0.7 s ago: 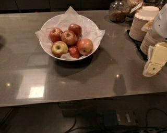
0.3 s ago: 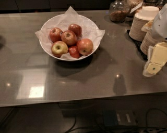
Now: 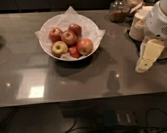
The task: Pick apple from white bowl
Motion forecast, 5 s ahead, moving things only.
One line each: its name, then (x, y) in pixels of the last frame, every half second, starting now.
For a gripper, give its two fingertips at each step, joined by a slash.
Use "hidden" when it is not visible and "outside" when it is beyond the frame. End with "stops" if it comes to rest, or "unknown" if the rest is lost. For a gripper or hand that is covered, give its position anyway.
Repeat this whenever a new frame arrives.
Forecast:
robot gripper with yellow fingers: (139, 70)/(136, 26) (124, 62)/(120, 18) (117, 59)/(114, 16) (111, 58)/(111, 18) (100, 57)/(102, 23) (93, 55)/(94, 28) (89, 55)/(89, 31) (87, 55)/(87, 32) (85, 56)/(85, 34) (84, 56)/(84, 35) (84, 56)/(83, 37)

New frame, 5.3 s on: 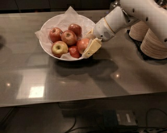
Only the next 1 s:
large red-orange apple: (85, 47) (83, 46) (82, 42)
robot gripper with yellow fingers: (84, 56)/(83, 39) (83, 55)/(82, 39) (83, 51)/(82, 34)

